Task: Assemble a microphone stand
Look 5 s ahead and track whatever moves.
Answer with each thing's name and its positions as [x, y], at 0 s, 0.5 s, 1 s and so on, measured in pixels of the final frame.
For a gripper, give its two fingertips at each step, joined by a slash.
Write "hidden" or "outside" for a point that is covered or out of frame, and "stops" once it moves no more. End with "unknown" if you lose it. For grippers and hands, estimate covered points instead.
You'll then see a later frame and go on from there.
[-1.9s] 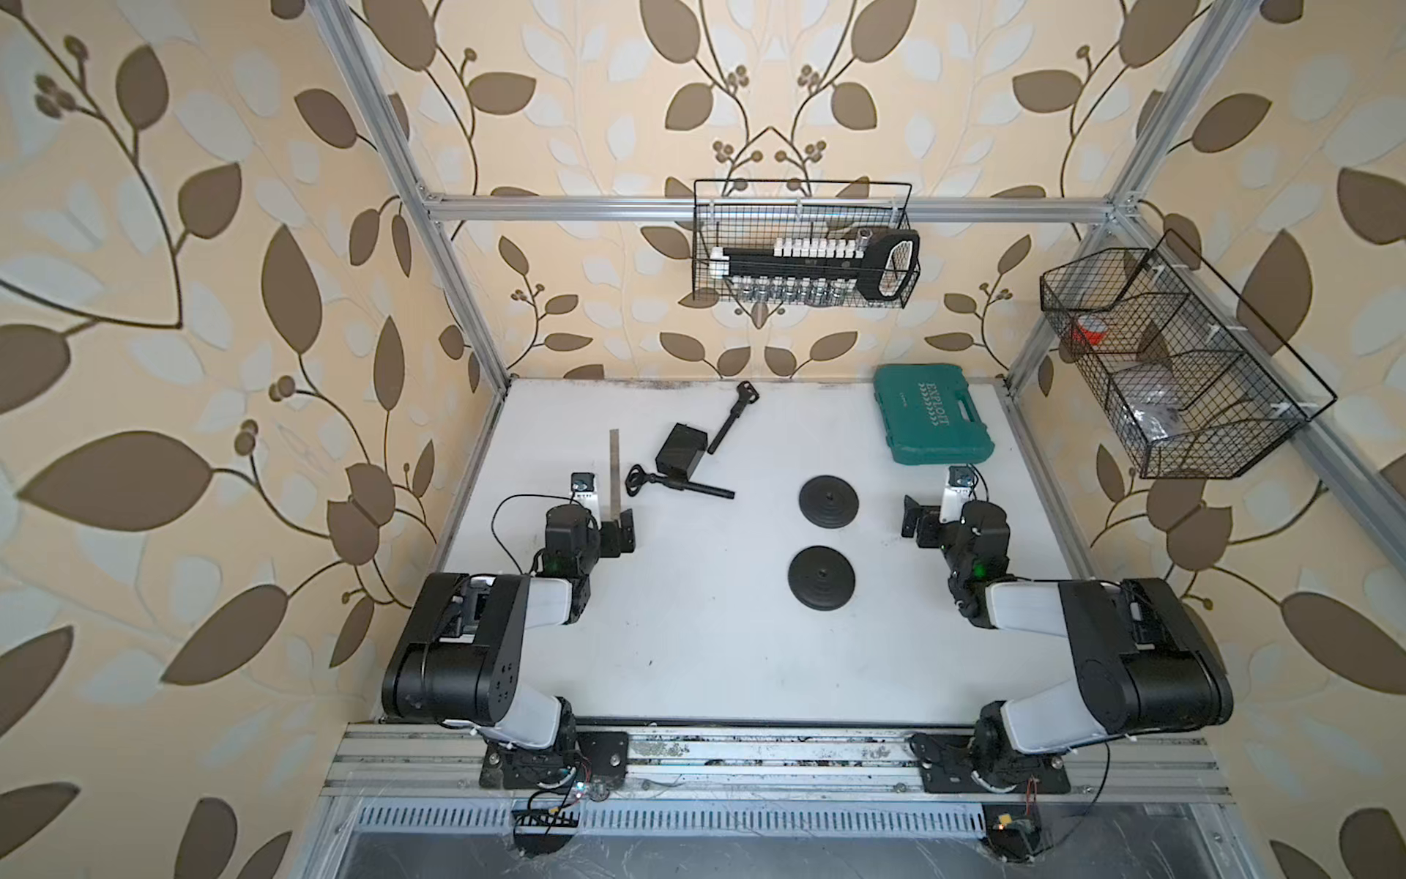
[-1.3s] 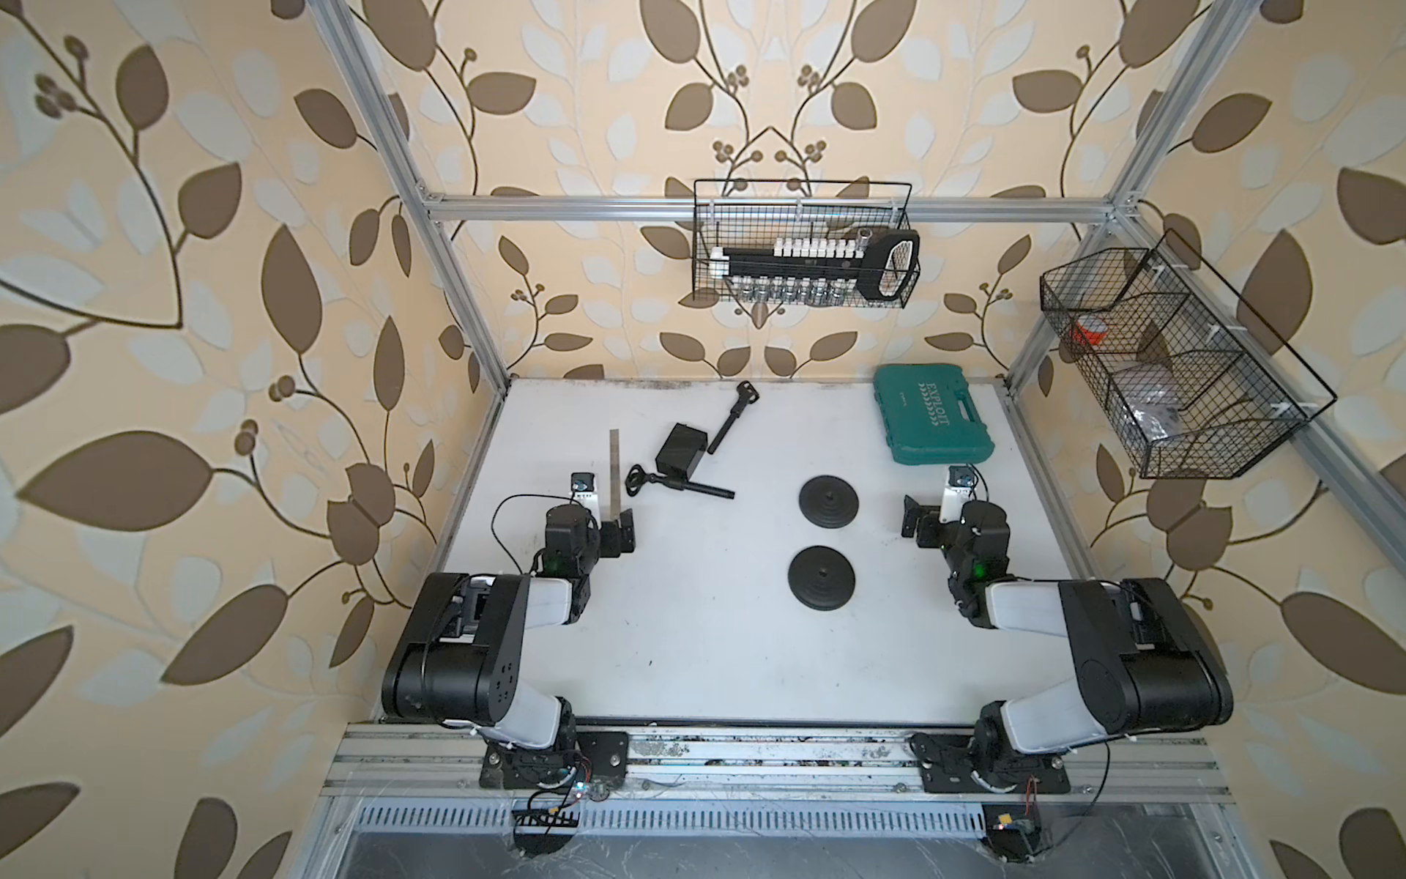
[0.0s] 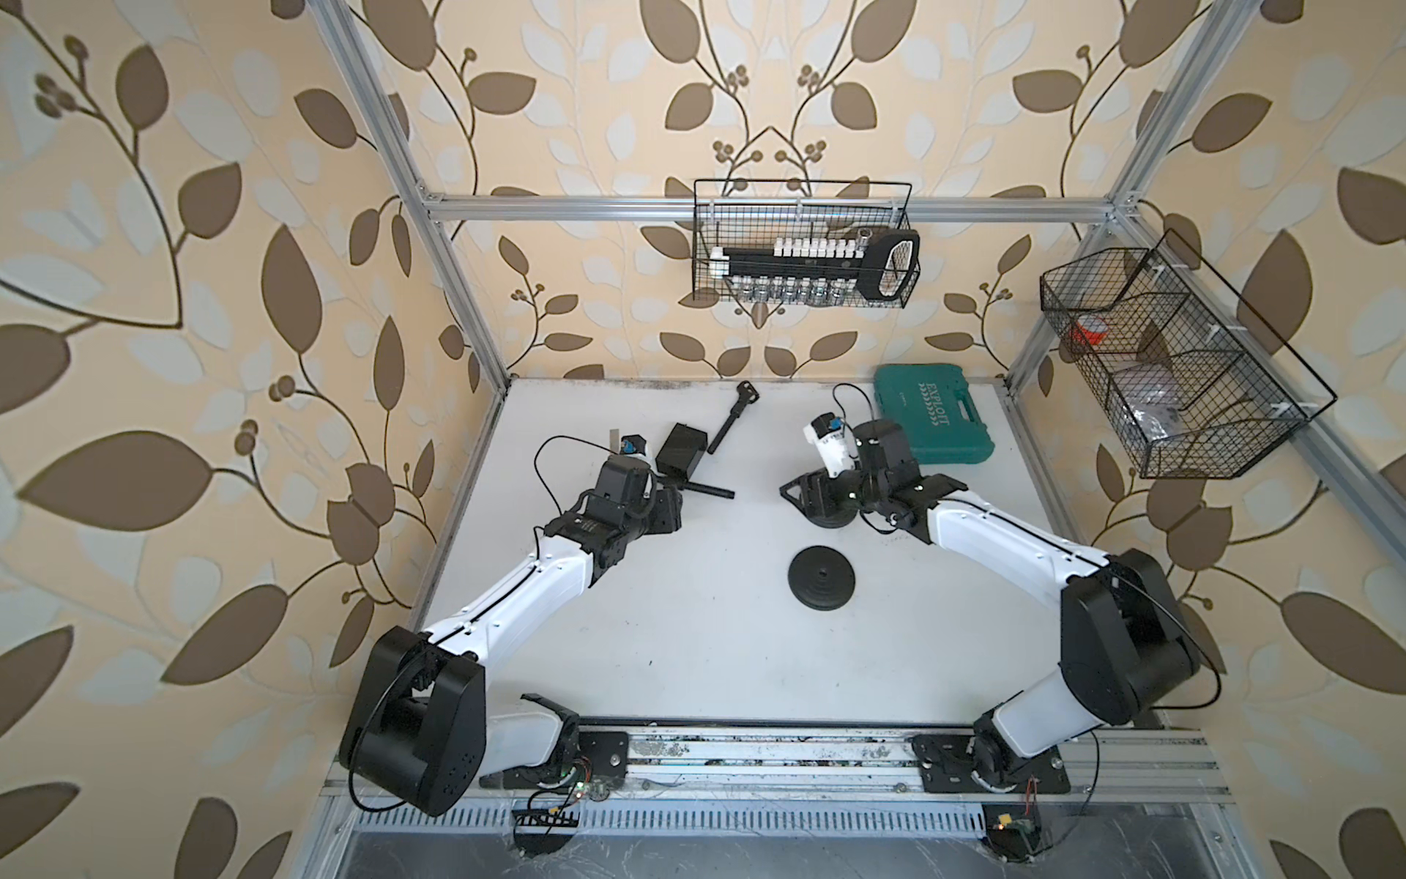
black stand pole with clip: [677, 483] [677, 483] [677, 483] [692, 461] [707, 439] [720, 425] [729, 423] [730, 425] [726, 426] [732, 430] [769, 450]
robot's left gripper: [647, 503]/[681, 500] [626, 528]/[659, 520] [623, 545]/[662, 535] [617, 539]/[665, 525] [626, 533]/[672, 519] [676, 500]/[709, 489] [716, 460]/[736, 452] [739, 447]/[751, 443] [751, 444]/[756, 443] [751, 443]/[757, 443] [784, 473]/[790, 475]
robot's right gripper: [784, 490]/[812, 480] [714, 497]/[734, 479] [703, 492]/[717, 477] [708, 499]/[712, 493] [715, 512]/[718, 507] [742, 461]/[746, 458] [750, 461]/[754, 458] [751, 467]/[754, 464] [740, 471]/[743, 468] [771, 462]/[784, 454] [795, 454]/[804, 441]

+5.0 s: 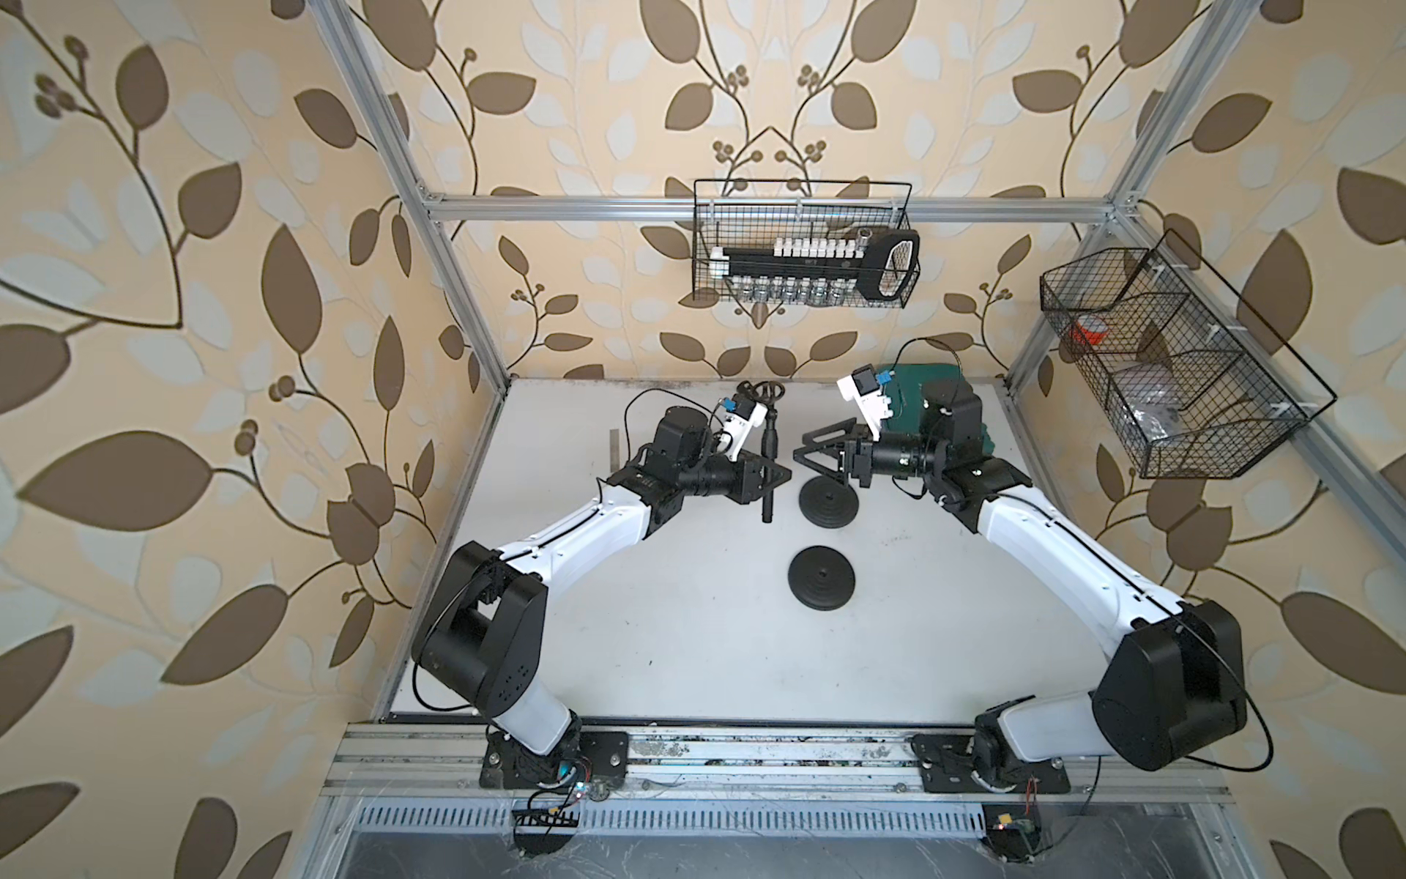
black stand pole with clip: [769, 450] [784, 461] [797, 464] [803, 458] [806, 450] [808, 446] [807, 444] [811, 444] [814, 444] [817, 443] [834, 468]
robot's left gripper: [784, 473]/[790, 475] [804, 490]/[809, 493] [816, 489]/[821, 492] [805, 481]/[821, 492] [793, 488]/[807, 499] [795, 494]/[806, 501] [801, 496]/[807, 499] [807, 496]/[812, 499] [811, 497]/[815, 500] [814, 494]/[819, 497] [794, 496]/[812, 506]
robot's right gripper: [795, 454]/[804, 441] [793, 456]/[799, 447] [792, 450]/[797, 444] [794, 447]/[798, 444] [798, 435]/[803, 433] [801, 432]/[805, 429] [829, 430]/[840, 425] [813, 447]/[821, 443] [809, 443]/[817, 439] [809, 434]/[814, 432] [815, 444]/[820, 442]

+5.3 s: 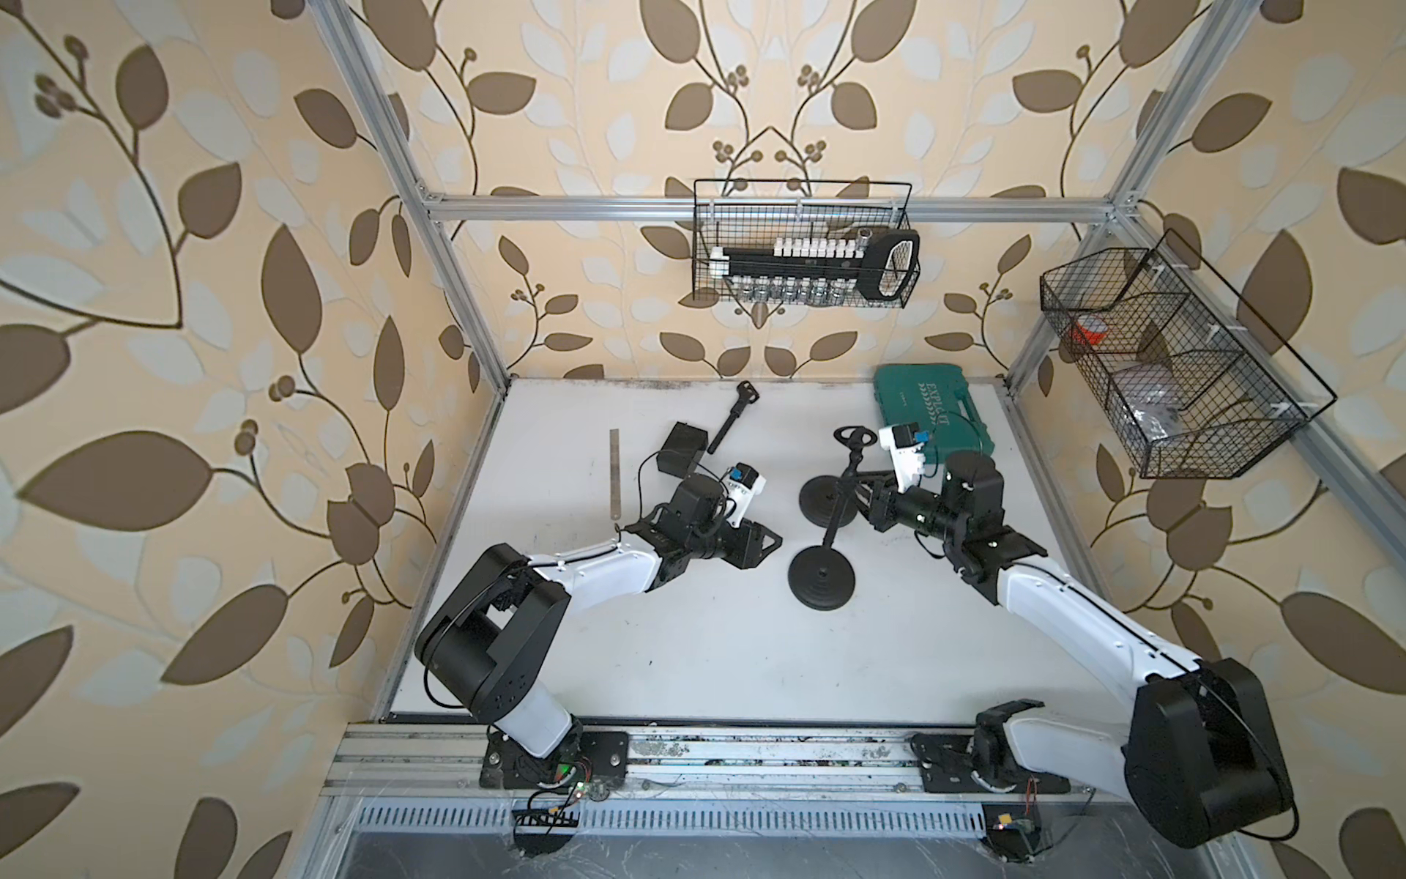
black stand pole with clip: [844, 483] [846, 510] [837, 525] [835, 527] [830, 533] [826, 538] [827, 538] [828, 537] stops
robot's left gripper: [762, 533]/[781, 542] [783, 557]/[798, 574] [788, 560]/[801, 581] [787, 564]/[799, 583] [786, 566]/[798, 585] [795, 561]/[808, 581] [814, 563]/[823, 579] [821, 558]/[828, 569] [816, 552]/[821, 559] stops
robot's right gripper: [837, 480]/[845, 477] [838, 513]/[846, 508] [825, 523]/[833, 516] [822, 525]/[830, 517] [824, 530]/[832, 523] [813, 543]/[821, 533] [818, 542]/[827, 533] [821, 540]/[830, 532] [814, 531]/[823, 524] stops

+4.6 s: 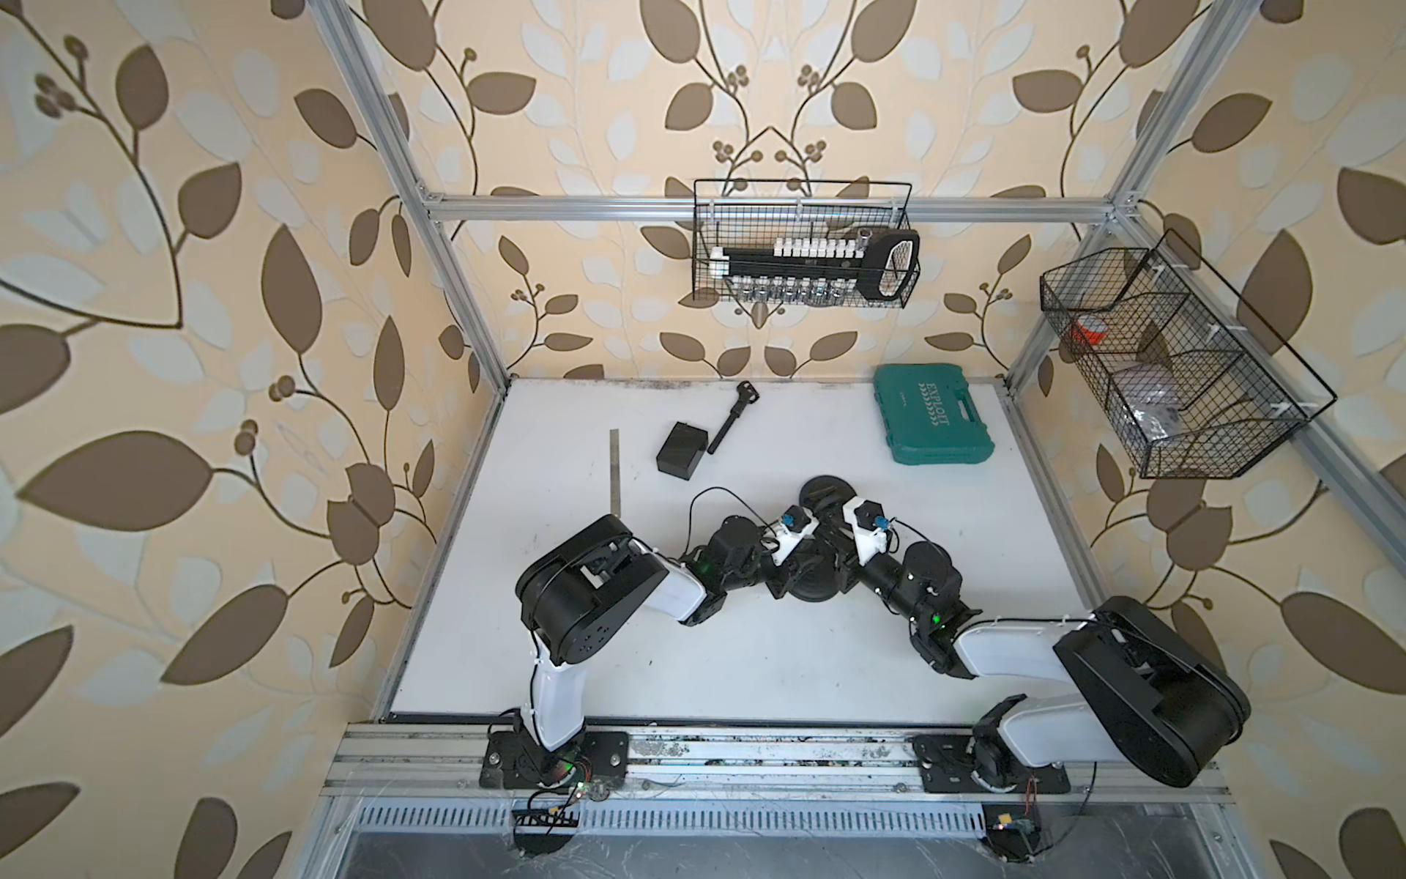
black stand pole with clip: [824, 527] [824, 527] [821, 527] [826, 531] [809, 537] [787, 543] [787, 543] [784, 541] [781, 538] stops
round black stand base: [813, 569] [813, 569] [811, 569] [819, 573] [805, 581] [782, 589] [782, 589] [779, 589] stops
robot's left gripper: [809, 544]/[819, 558] [810, 546]/[820, 560] [817, 544]/[825, 556] [832, 546]/[836, 554] [819, 549]/[824, 557] [789, 561]/[795, 568] [788, 562]/[794, 570] [786, 562]/[792, 569] [770, 558]/[784, 576] [765, 557]/[779, 575] [779, 548]/[790, 562]
robot's right gripper: [814, 529]/[823, 522] [819, 528]/[830, 522] [817, 528]/[829, 525] [826, 529]/[837, 525] [836, 542]/[861, 527] [806, 564]/[820, 540] [792, 559]/[800, 535] [781, 552]/[784, 536] [769, 545]/[774, 534] [767, 539]/[776, 530] [774, 534]/[784, 527]

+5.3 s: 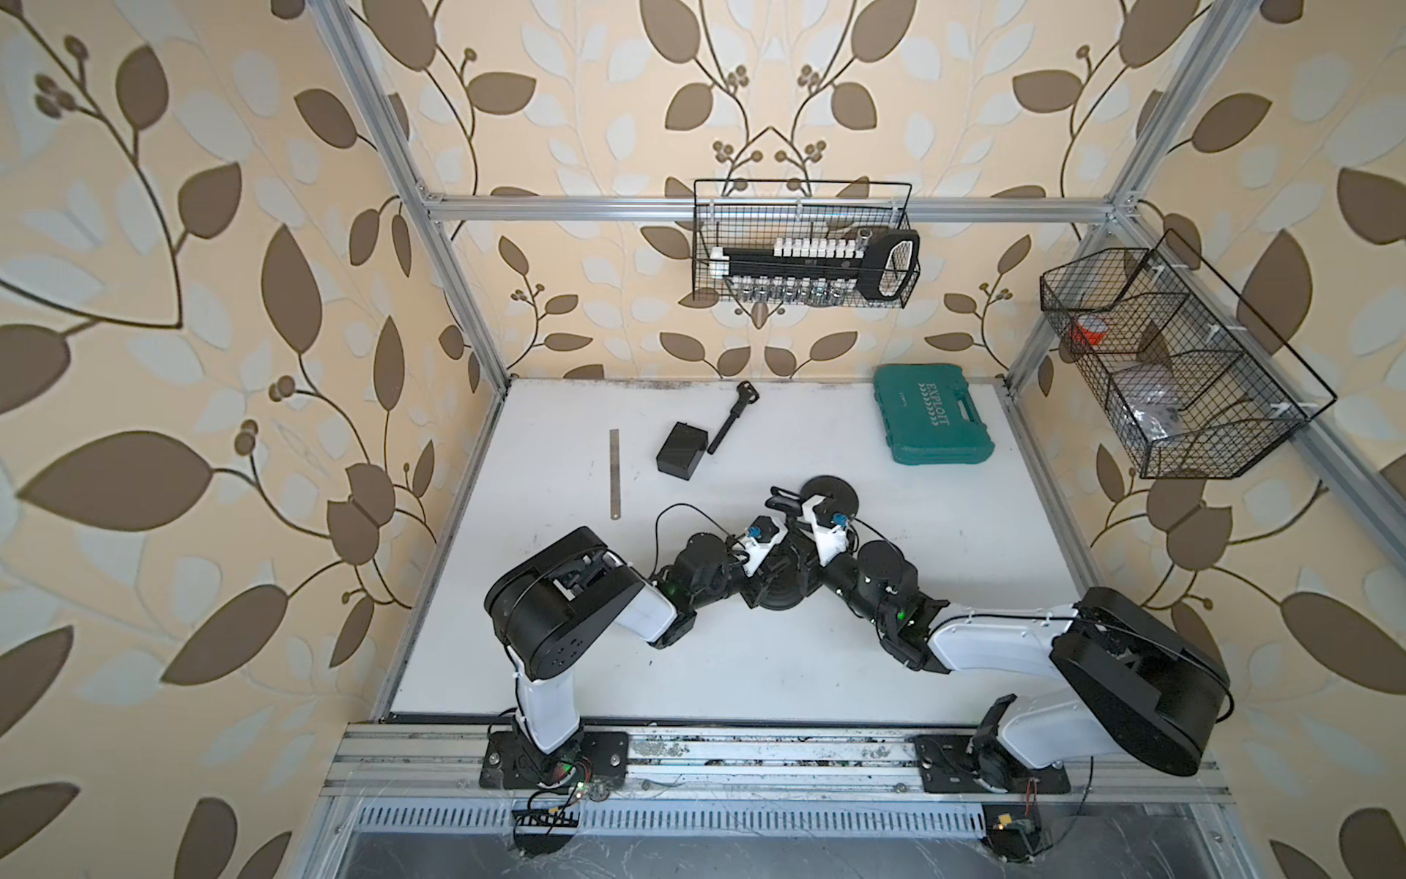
robot's left gripper: [785, 552]/[790, 559] [784, 551]/[789, 558] [783, 552]/[789, 559] [783, 551]/[789, 558] [779, 554]/[789, 566] [775, 555]/[788, 571] [778, 550]/[790, 565] [771, 544]/[787, 561] [766, 548]/[780, 563] [759, 541]/[778, 560] [760, 538]/[778, 557]
robot's right gripper: [777, 533]/[787, 526] [798, 551]/[816, 528] [781, 547]/[790, 521] [777, 538]/[780, 526] [773, 533]/[779, 523] [774, 525]/[783, 518] [778, 521]/[788, 516] [776, 520]/[787, 514] [772, 524]/[782, 518] [756, 533]/[765, 525] [752, 543]/[760, 534]

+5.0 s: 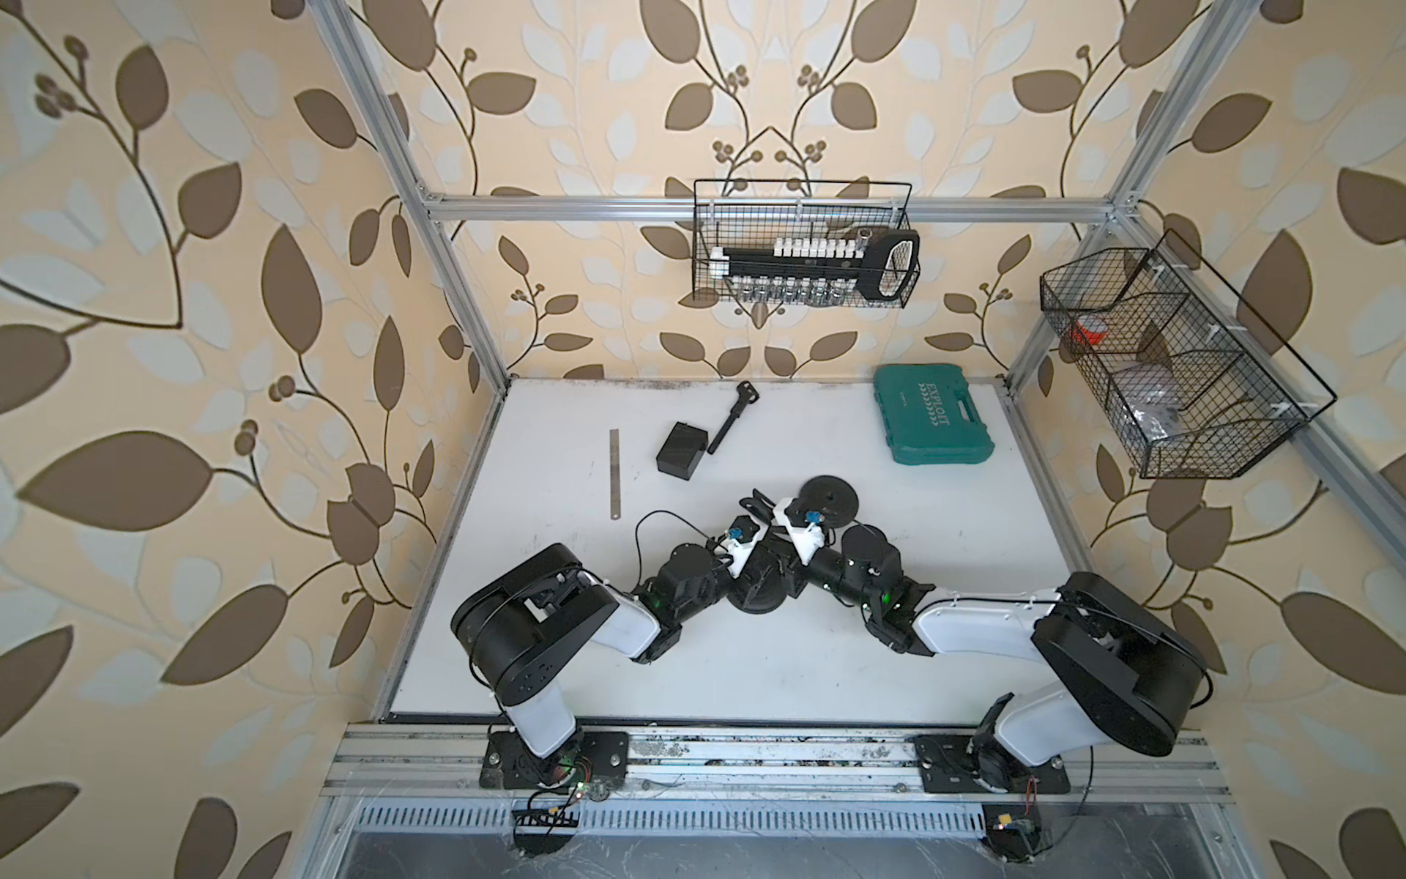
robot's right gripper: [752, 543]/[760, 534] [748, 543]/[755, 534] [744, 542]/[751, 533] [744, 541]/[751, 532] [788, 564]/[800, 540] [775, 548]/[782, 519] [764, 546]/[767, 521] [758, 545]/[759, 528] stops

